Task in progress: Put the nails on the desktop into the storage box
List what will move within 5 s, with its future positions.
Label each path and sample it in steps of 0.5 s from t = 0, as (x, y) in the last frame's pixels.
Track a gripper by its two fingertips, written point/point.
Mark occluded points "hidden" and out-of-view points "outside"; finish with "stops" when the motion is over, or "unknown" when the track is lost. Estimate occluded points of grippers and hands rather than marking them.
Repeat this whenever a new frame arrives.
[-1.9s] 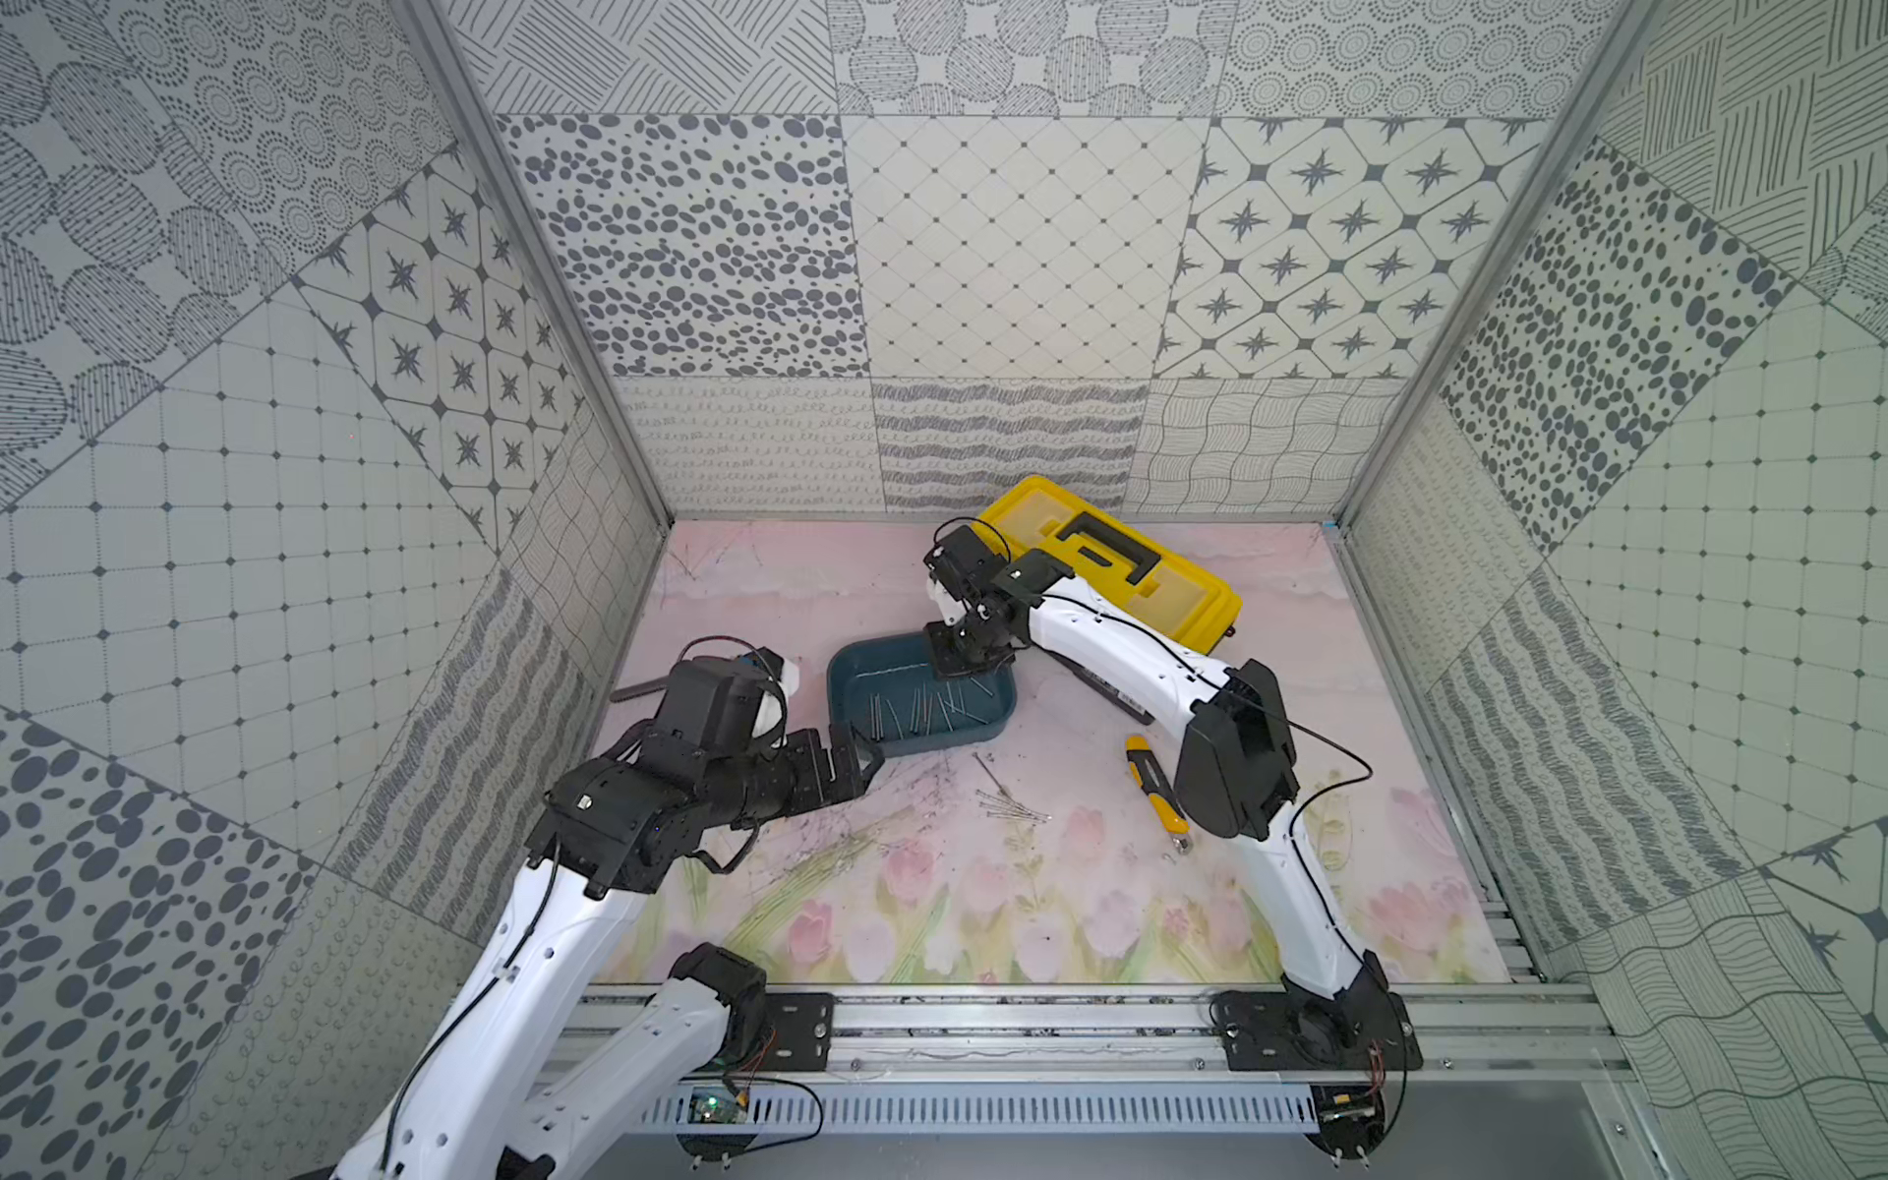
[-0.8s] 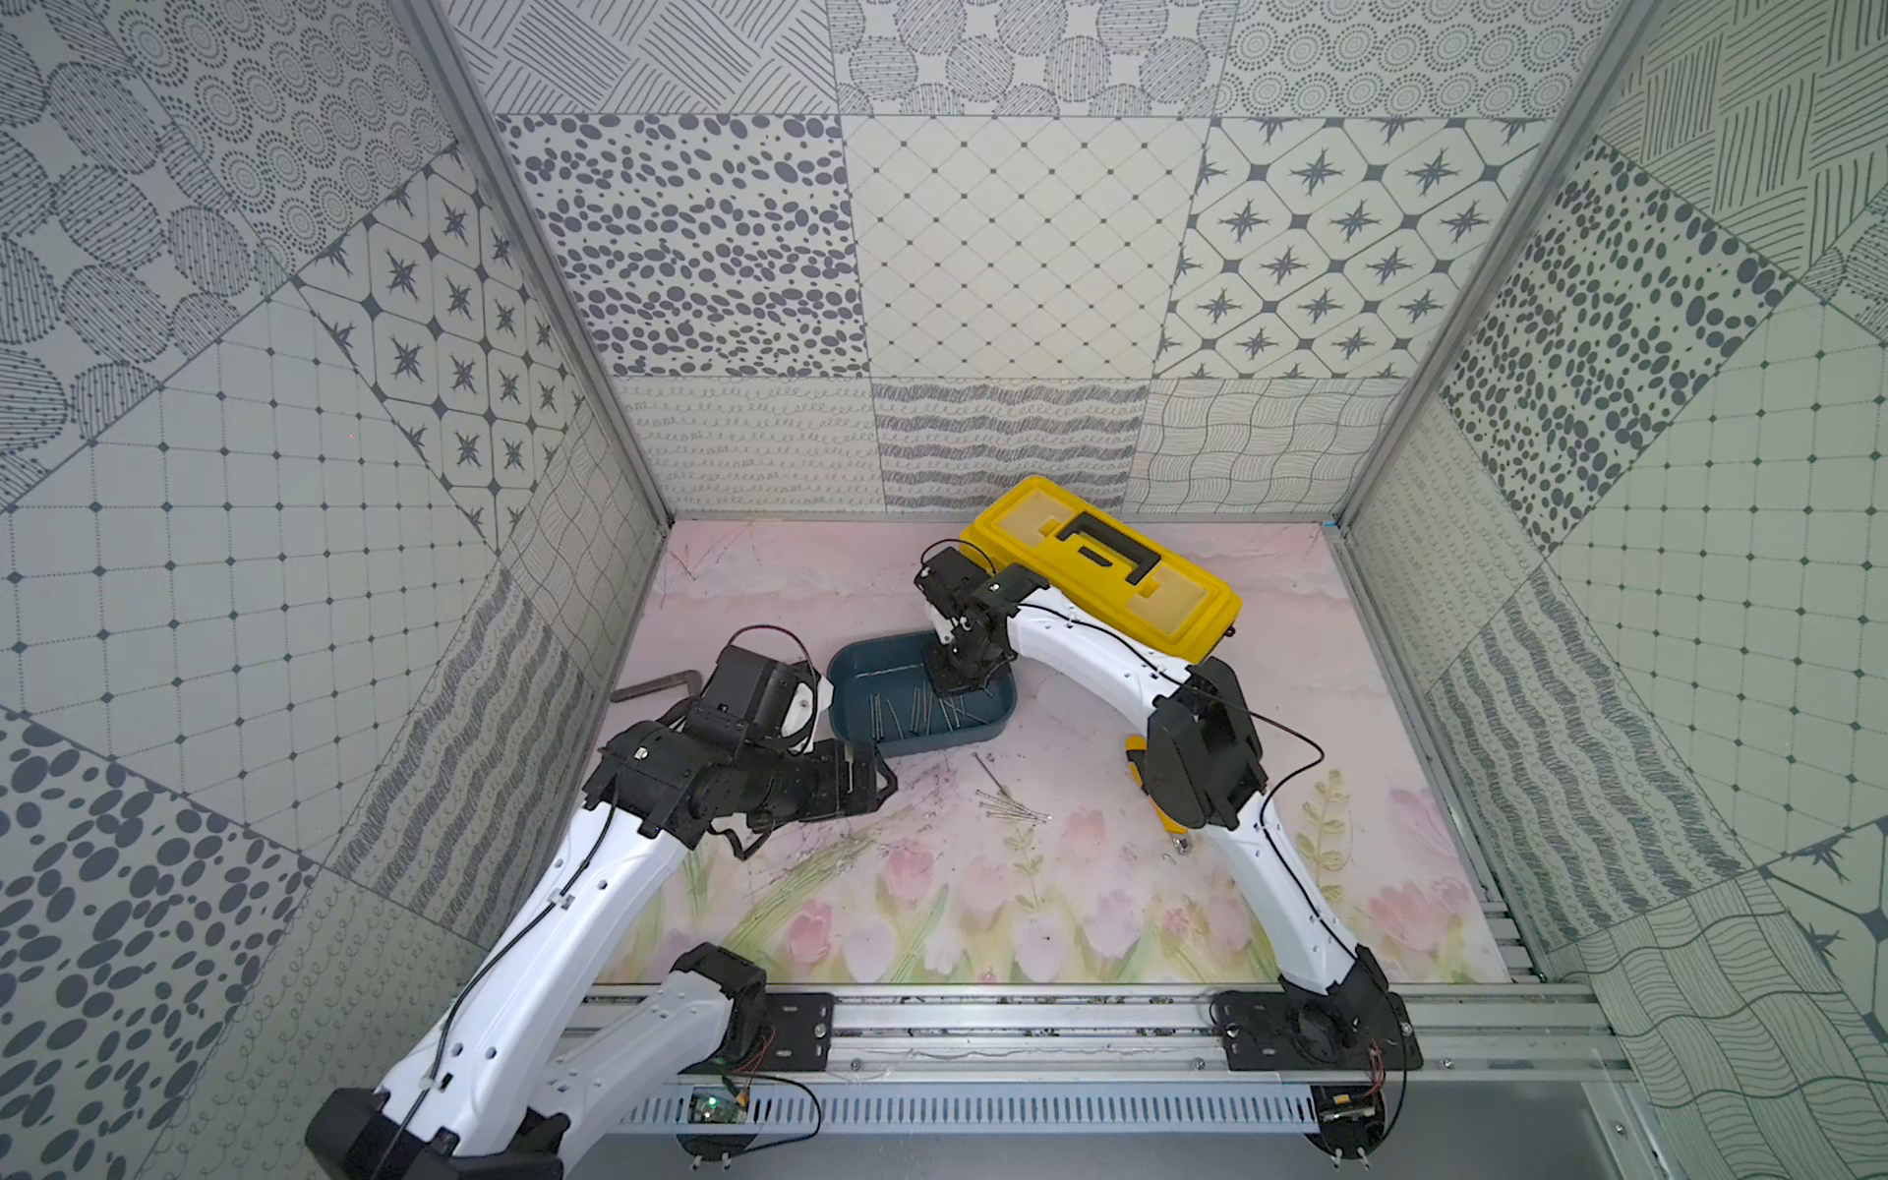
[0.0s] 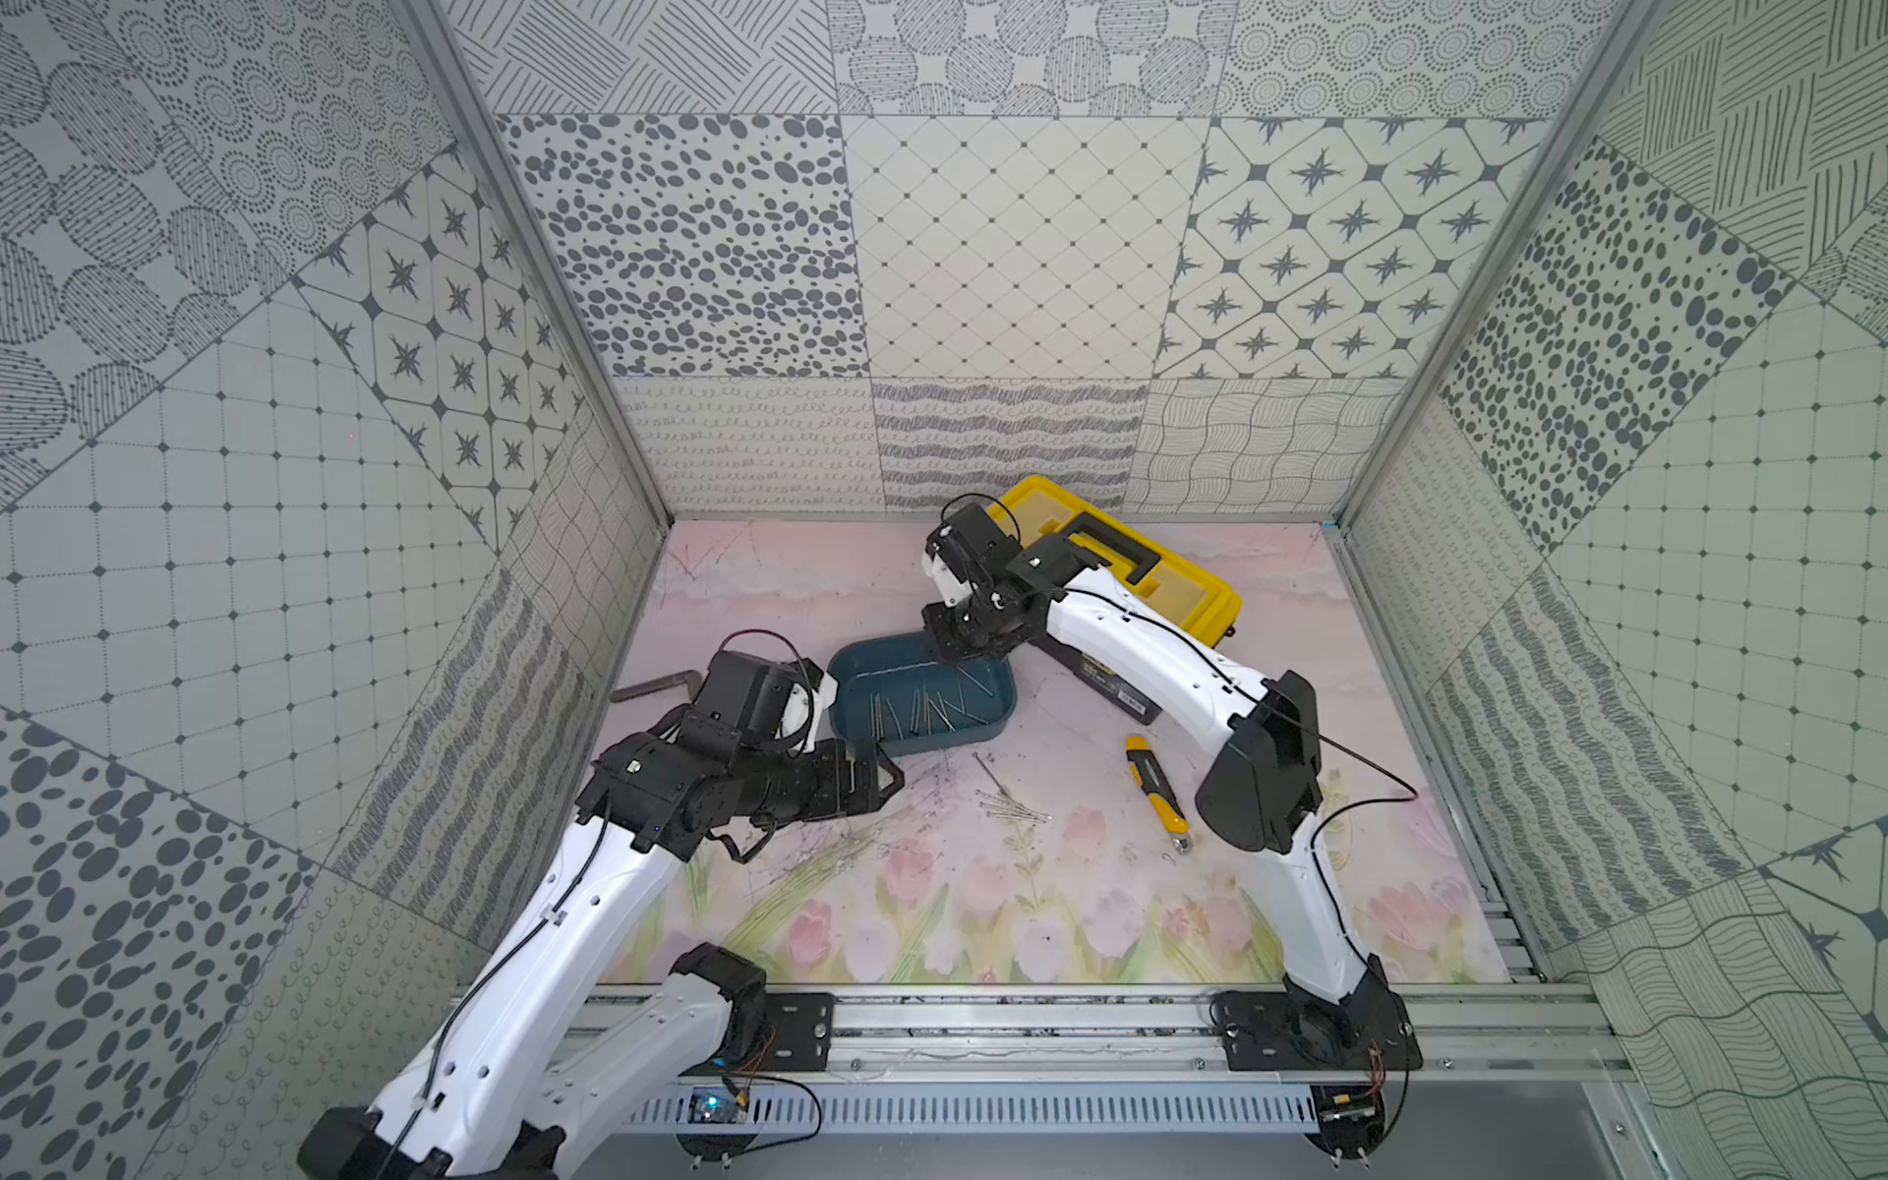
robot's left gripper: (828, 795)/(900, 780) (841, 828)/(906, 810) (860, 815)/(926, 808) (864, 801)/(930, 799) (858, 809)/(924, 808) (857, 808)/(923, 806) stops
robot's right gripper: (929, 651)/(947, 647) (1020, 726)/(1039, 723) (1041, 779)/(1056, 777) (1011, 814)/(1025, 809) (1002, 806)/(1015, 800) (1009, 804)/(1021, 799) (1011, 800)/(1012, 799) (1022, 786)/(1024, 785) (1004, 791)/(1018, 785) (982, 782)/(997, 775) (983, 774)/(984, 773)

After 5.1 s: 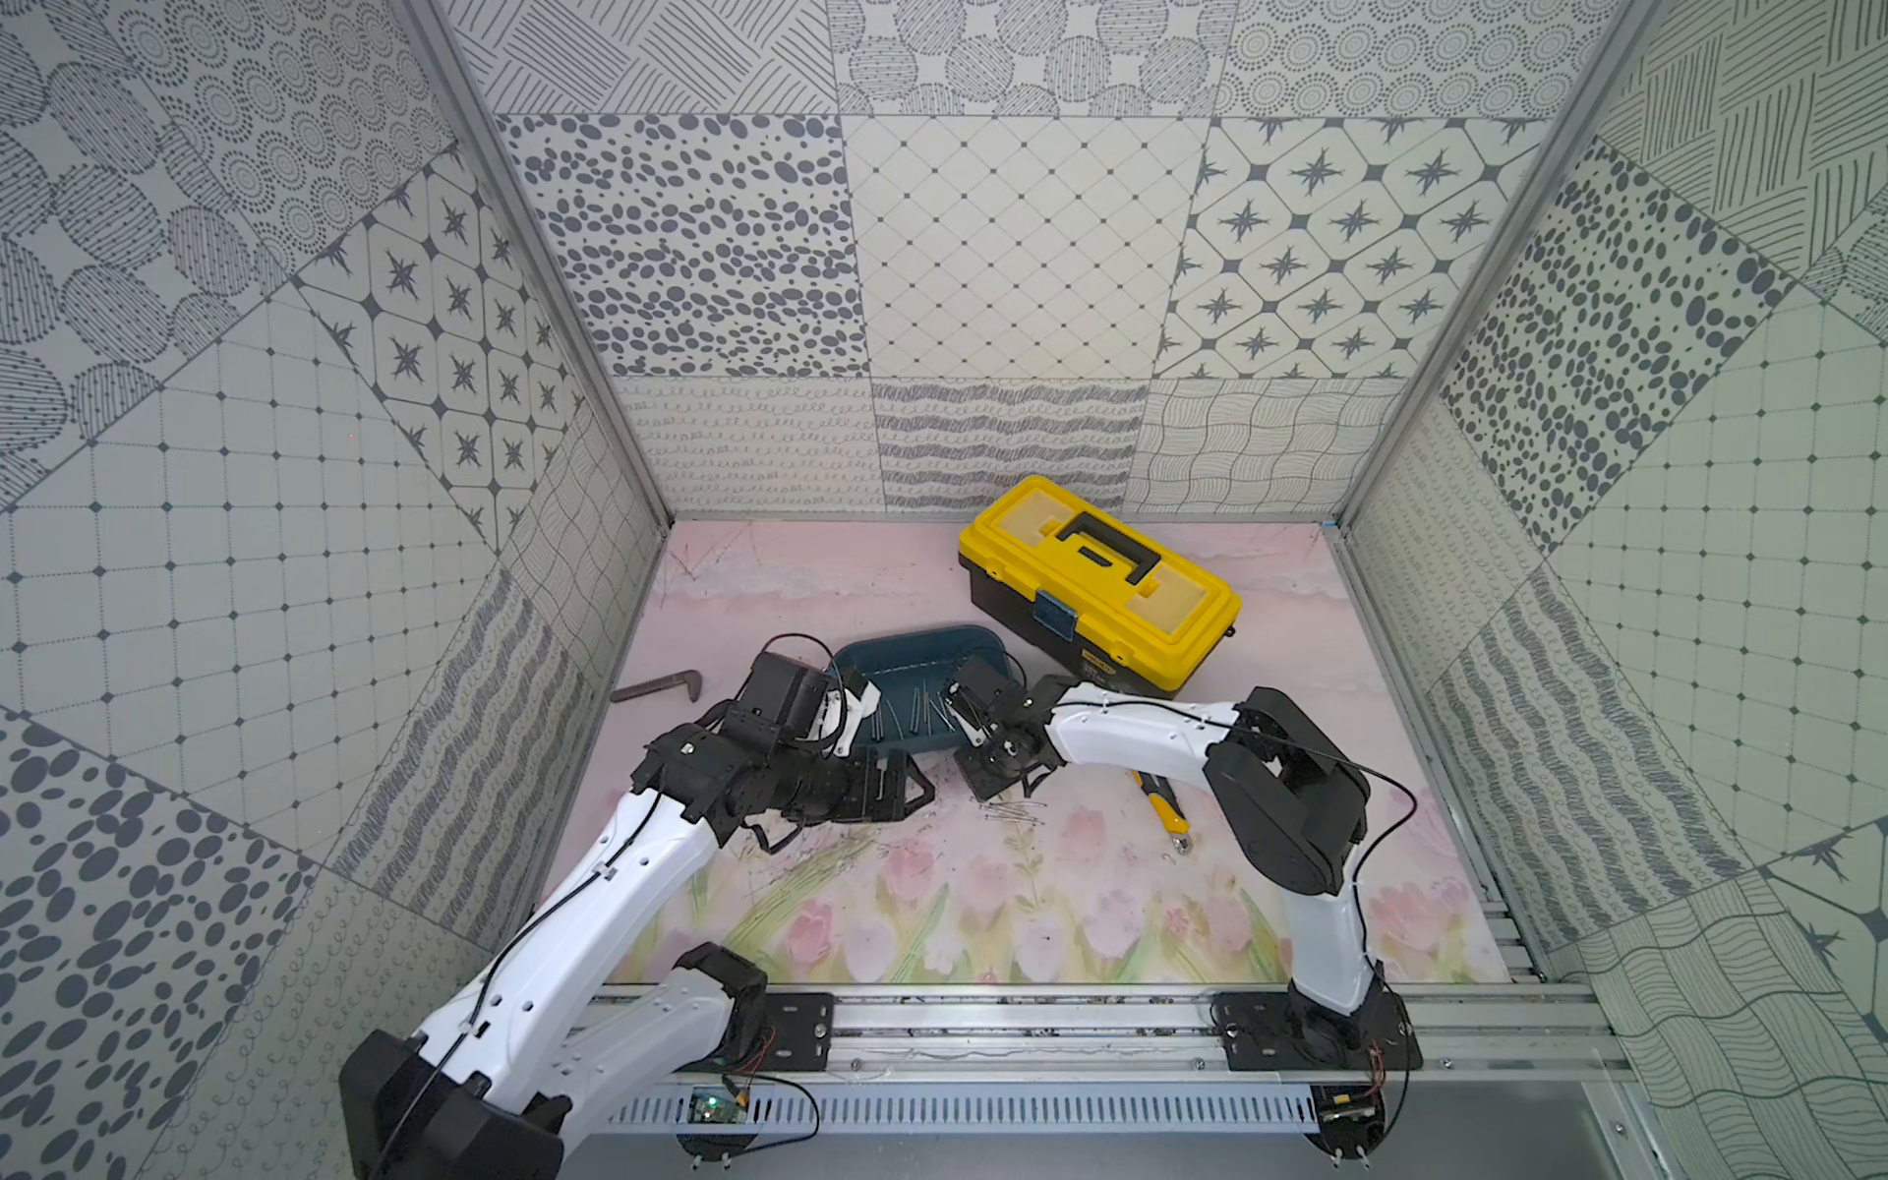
robot's left gripper: (864, 800)/(930, 793) (873, 797)/(937, 791) (886, 765)/(941, 780) (916, 727)/(945, 807) (941, 684)/(944, 750) (953, 697)/(942, 755) (932, 681)/(925, 743) (911, 719)/(901, 786) (943, 732)/(928, 799) (954, 732)/(944, 777) (951, 765)/(950, 767)

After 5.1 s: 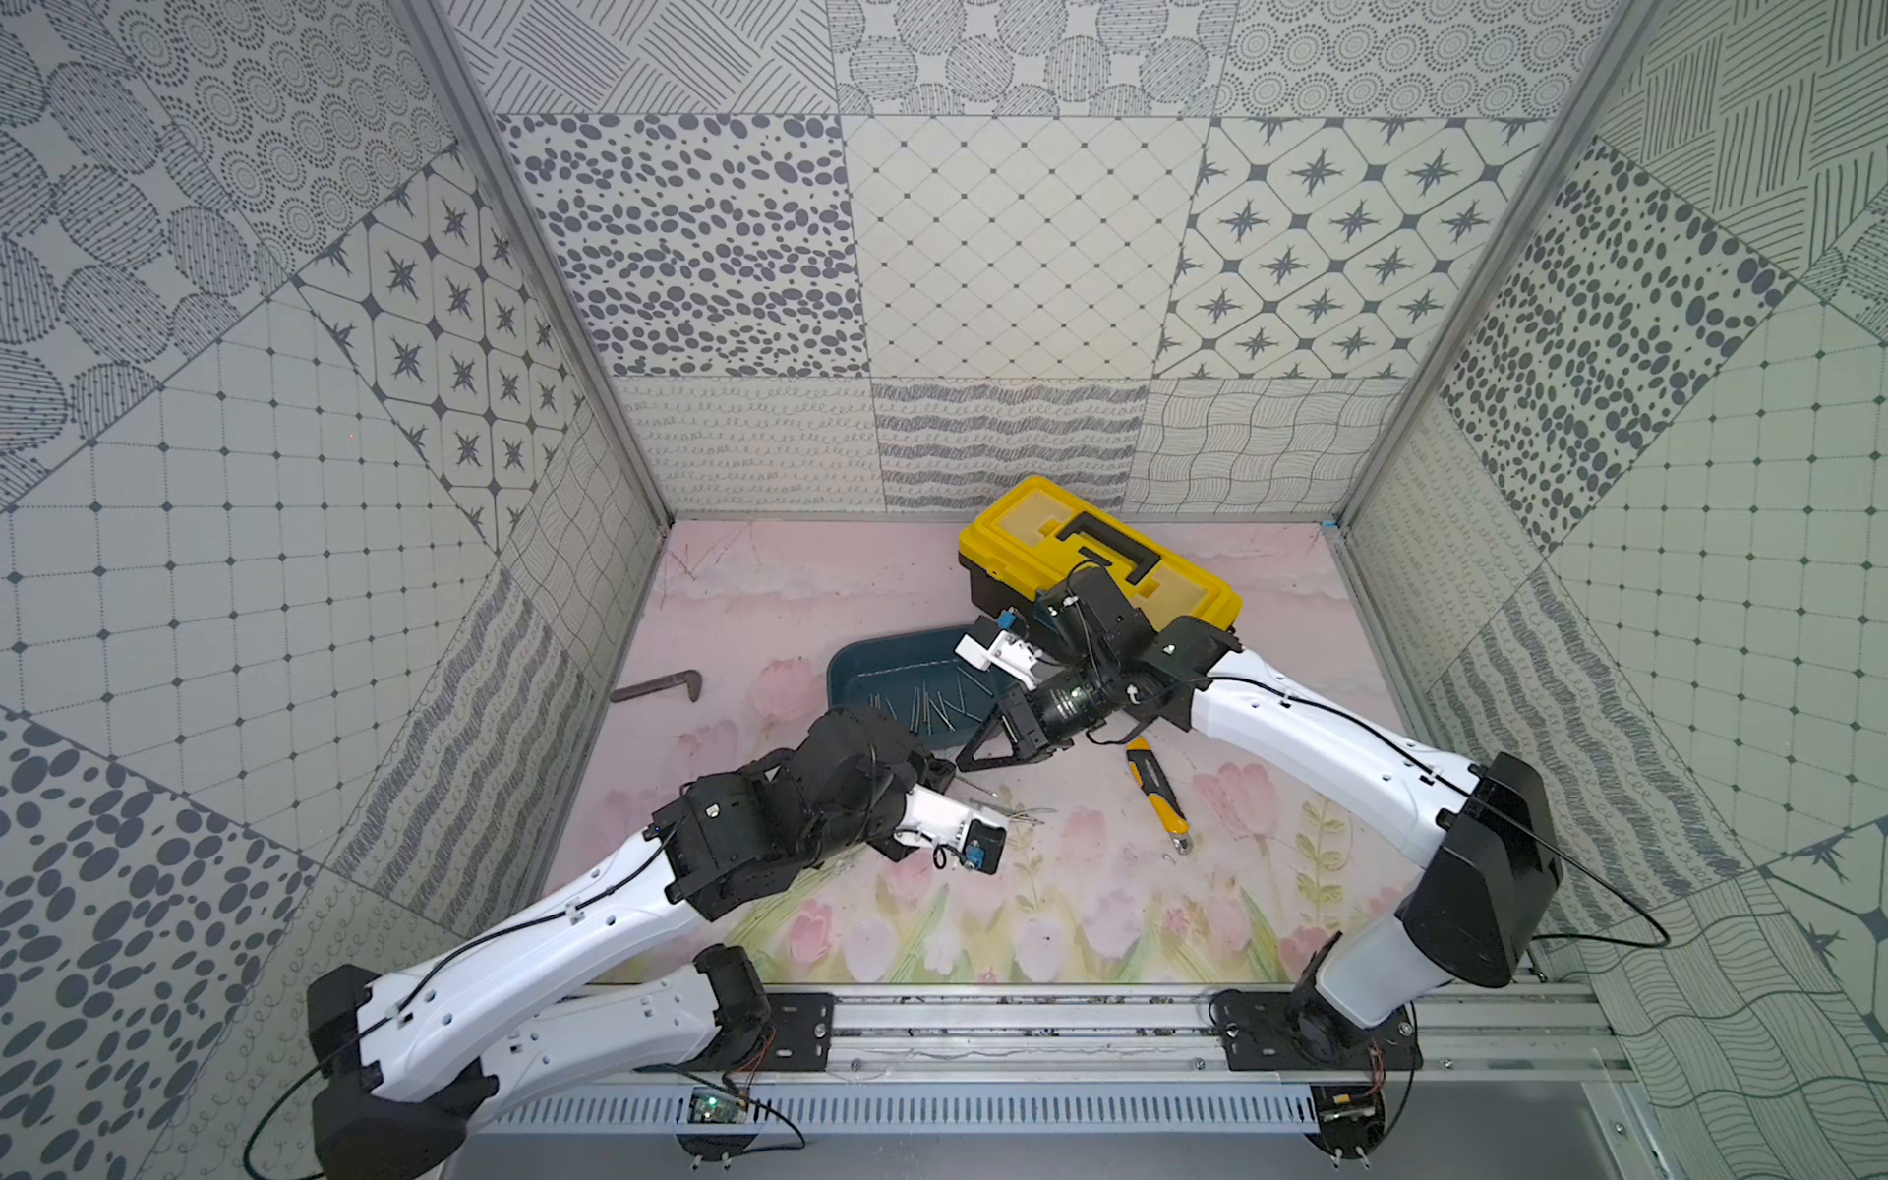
thin metal nail: (962, 770) hidden hidden hidden hidden hidden hidden (912, 711) stops
robot's left gripper: (949, 765)/(949, 767) (950, 761)/(950, 763) (914, 735)/(915, 736) (887, 733)/(889, 733) (899, 715)/(901, 714) (904, 720)/(905, 720) (903, 727)/(906, 726) (897, 705)/(911, 698) (867, 695)/(919, 679) (846, 771)/(916, 771) (834, 776)/(903, 794)
robot's right gripper: (961, 763)/(962, 763) (1067, 626)/(1079, 627) (1075, 650)/(1088, 649) (1040, 694)/(1055, 685) (1049, 684)/(1068, 672) (1041, 692)/(1066, 675) (1041, 701)/(1071, 681) (1027, 716)/(1085, 679) (1044, 722)/(1109, 717) (1018, 762)/(1078, 806) (1022, 785)/(1051, 825)

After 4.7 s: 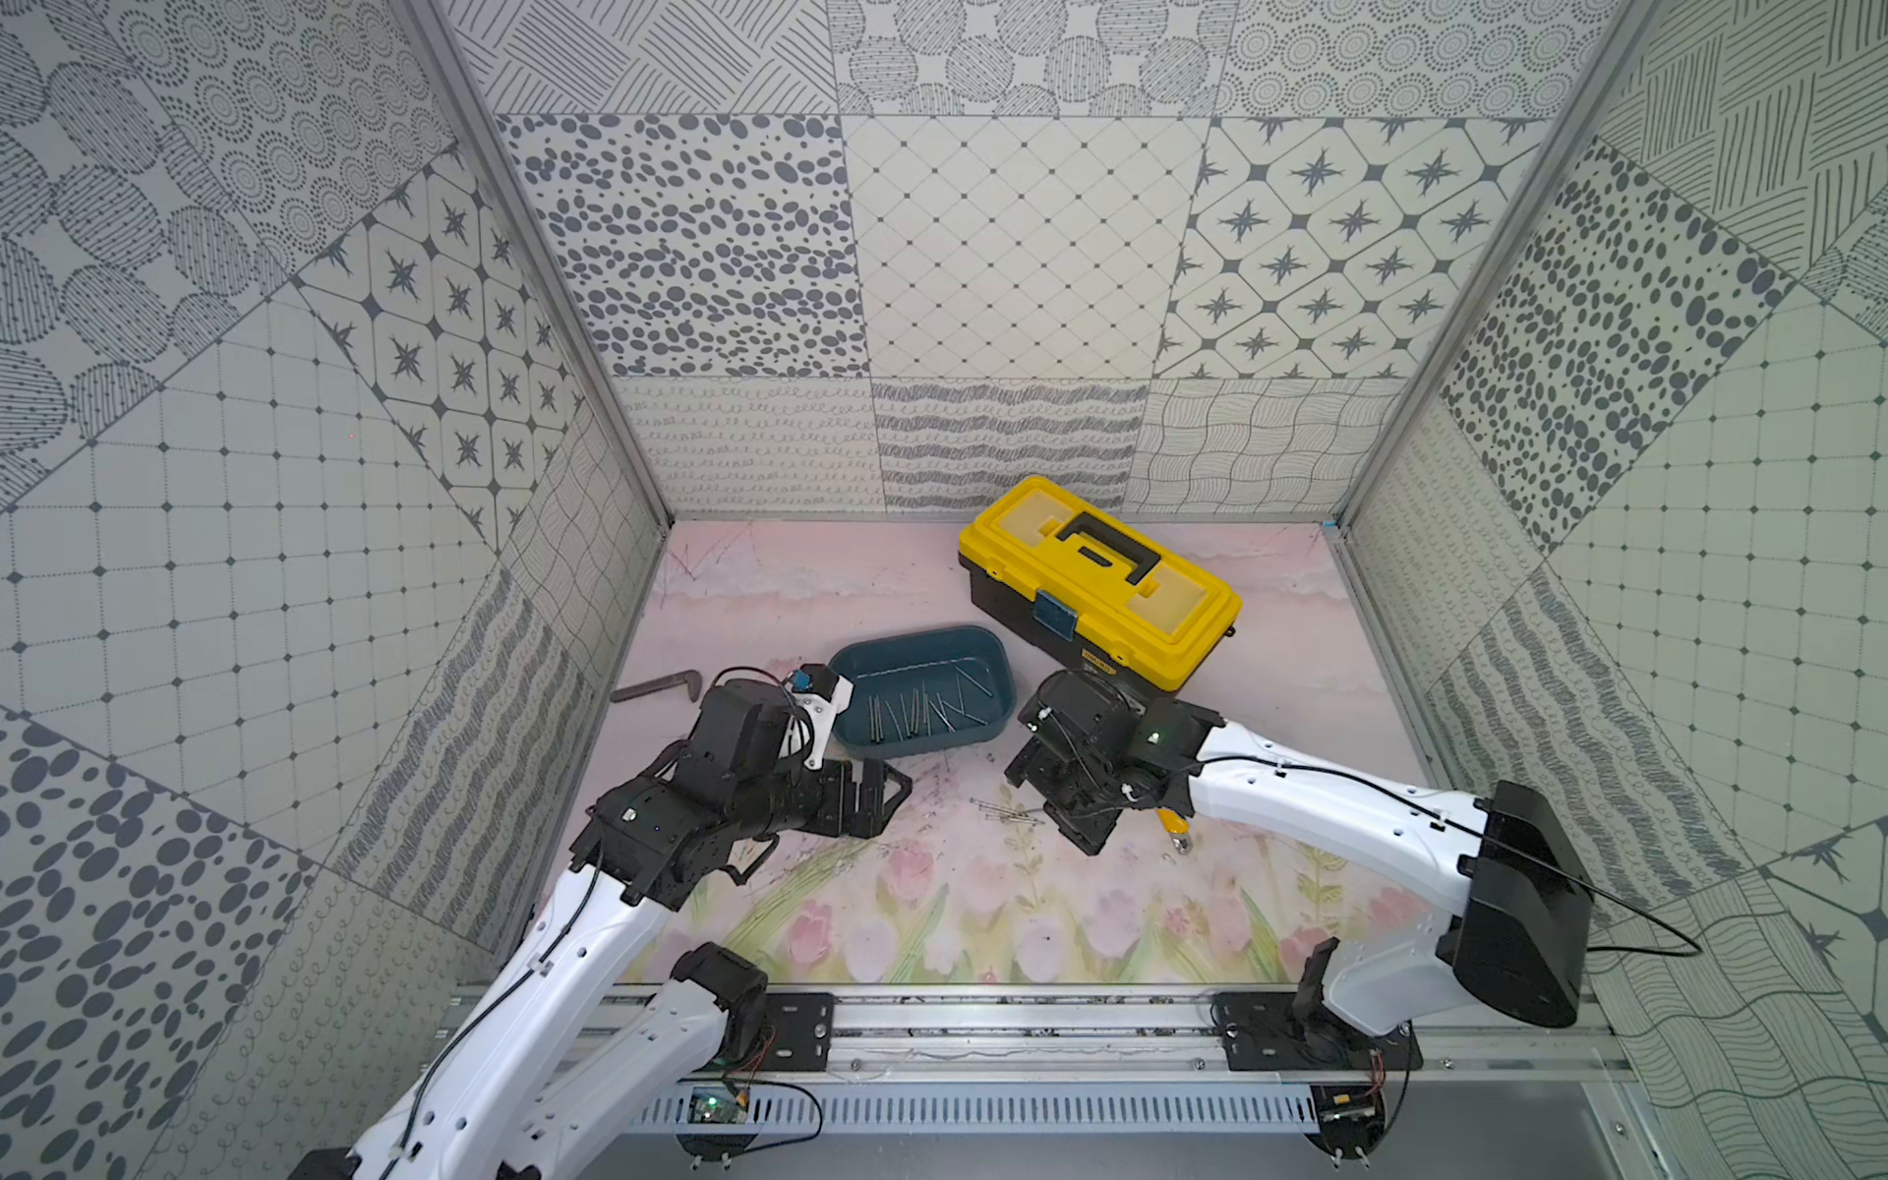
robot's left gripper: (837, 776)/(908, 785) (834, 775)/(903, 798) (836, 773)/(904, 803) (834, 769)/(902, 801) (834, 770)/(902, 801) (842, 776)/(910, 792) (903, 784)/(960, 783) (971, 767)/(1016, 753) (996, 739)/(1028, 724) (1006, 732)/(1027, 721) (1019, 719)/(1028, 715)
robot's right gripper: (1015, 777)/(1062, 824) (1029, 785)/(1052, 820) (1027, 792)/(1045, 822) (1035, 803)/(1047, 826) (1031, 811)/(1033, 813) (1048, 788)/(1050, 791) (1066, 714)/(1068, 716) (1029, 685)/(1031, 686) (1013, 687)/(1015, 689) stops

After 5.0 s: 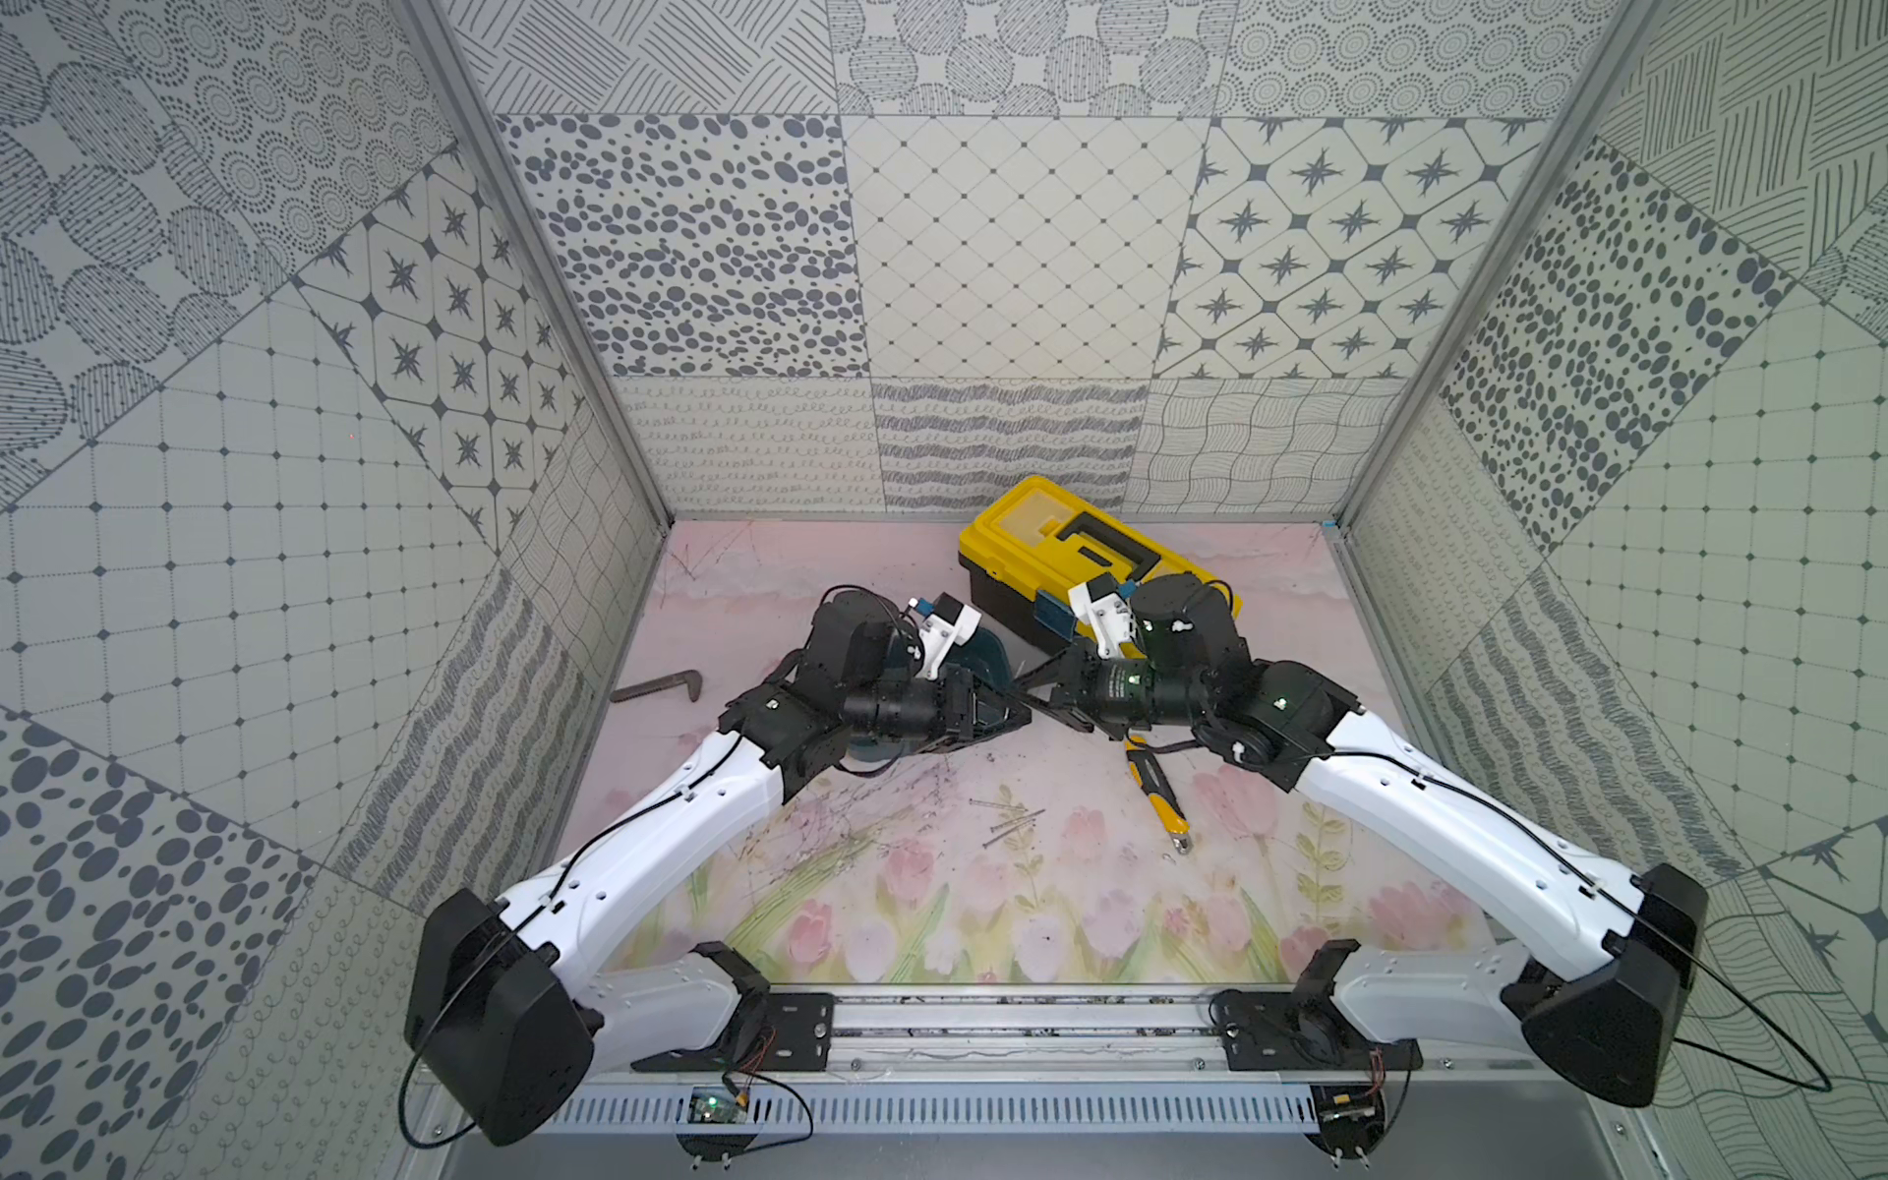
robot's left gripper: (1019, 719)/(1028, 715) (1025, 719)/(1027, 718) (974, 702)/(977, 701) (935, 706)/(938, 705) (929, 715)/(932, 713) (929, 725)/(932, 724) (923, 721)/(941, 716) (927, 687)/(963, 683) (934, 759)/(966, 786) (960, 788)/(973, 836) (979, 773)/(978, 826)
robot's right gripper: (1008, 690)/(1010, 691) (1006, 688)/(1016, 695) (1032, 669)/(1045, 673) (1038, 683)/(1053, 685) (1053, 701)/(1069, 703) (1056, 752)/(1073, 752) (1049, 766)/(1067, 765) (1053, 764)/(1073, 761) (1083, 751)/(1103, 749) (1095, 747)/(1114, 745) (1097, 765)/(1118, 766)

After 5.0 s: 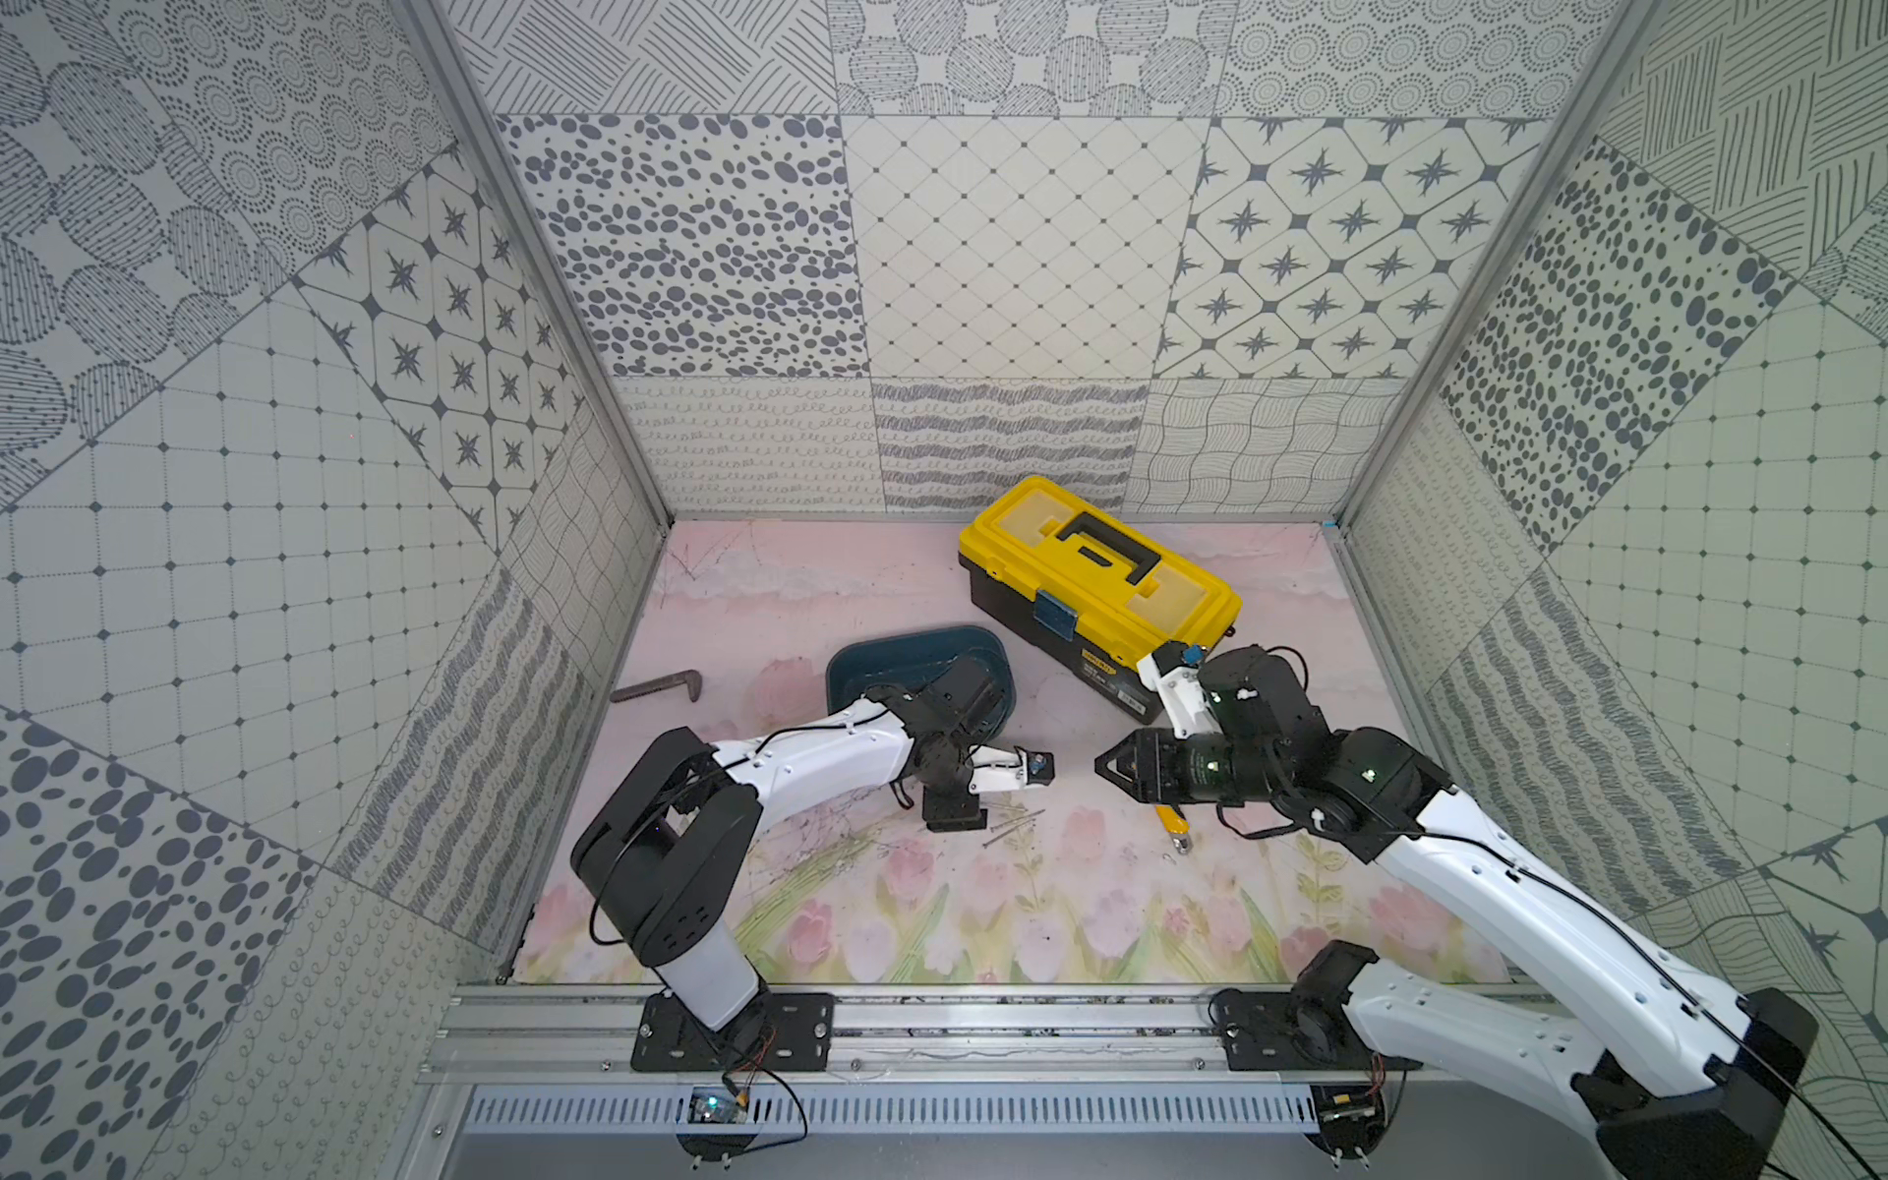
thin metal nail: (1015, 820) (1015, 820) (1015, 820) (1003, 824) (991, 826) hidden hidden (988, 698) stops
robot's left gripper: (979, 773)/(978, 826) (992, 768)/(984, 811) (995, 782)/(986, 812) (988, 816)/(987, 817) (985, 810)/(985, 811) (994, 764)/(995, 765) (986, 727)/(986, 728) (982, 708)/(983, 709) stops
robot's right gripper: (1097, 765)/(1118, 766) (1097, 764)/(1118, 766) (1099, 762)/(1120, 764) (1112, 762)/(1134, 764) (1116, 759)/(1137, 762) (1115, 747)/(1142, 751) (1066, 707)/(1091, 712) (1009, 681)/(1031, 690) (982, 673)/(1003, 682) (974, 670)/(989, 677) (976, 670)/(980, 673)

